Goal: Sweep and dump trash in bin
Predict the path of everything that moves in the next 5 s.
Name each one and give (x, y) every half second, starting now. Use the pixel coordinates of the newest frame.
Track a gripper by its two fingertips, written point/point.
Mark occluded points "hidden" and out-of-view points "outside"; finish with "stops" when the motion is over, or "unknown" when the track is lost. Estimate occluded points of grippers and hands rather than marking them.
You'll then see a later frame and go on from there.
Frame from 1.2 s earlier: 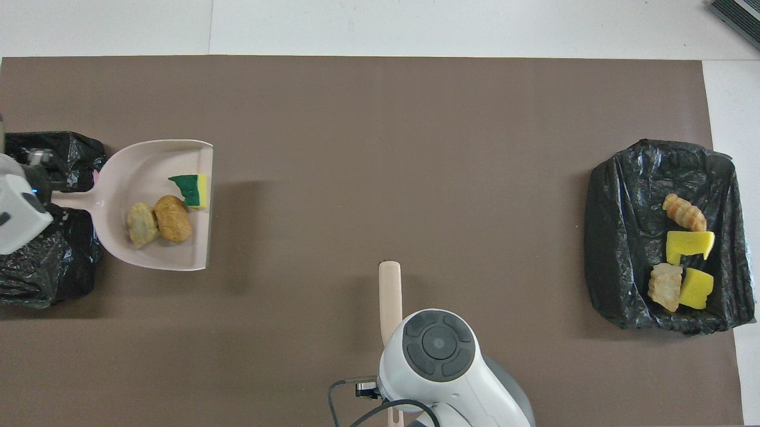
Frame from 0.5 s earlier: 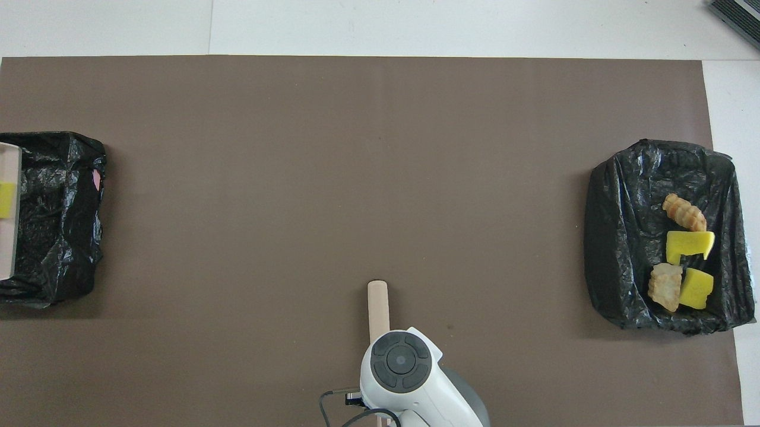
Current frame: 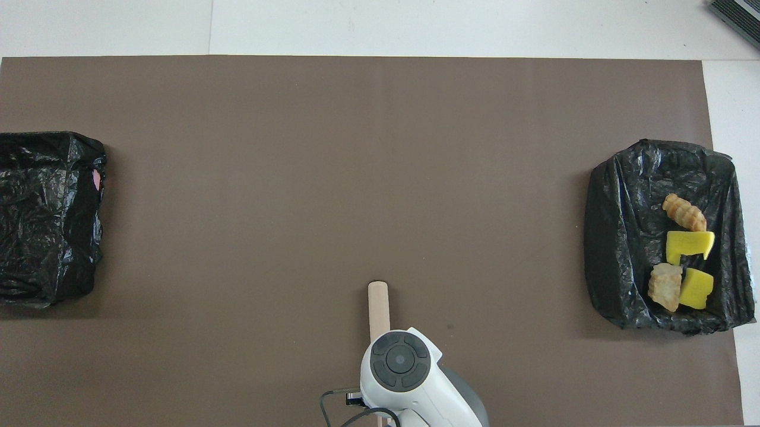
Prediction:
beige dustpan: hidden hidden hidden (9, 168) (68, 135) (208, 139) (312, 154) (363, 169) (378, 173) stops
robot's left gripper: outside outside outside outside outside (195, 186)/(180, 178) (316, 204)/(301, 203) (382, 217)/(368, 217) (389, 209)/(352, 211) (268, 220)/(217, 221) (136, 260)/(74, 255)
robot's right gripper: (390, 399)/(377, 400) (395, 394)/(368, 396) (416, 333)/(370, 335) (487, 254)/(439, 253) (542, 218)/(487, 215) (658, 196)/(591, 187) outside/(724, 189) outside/(742, 208) outside/(739, 225) outside/(721, 226) outside/(720, 226)

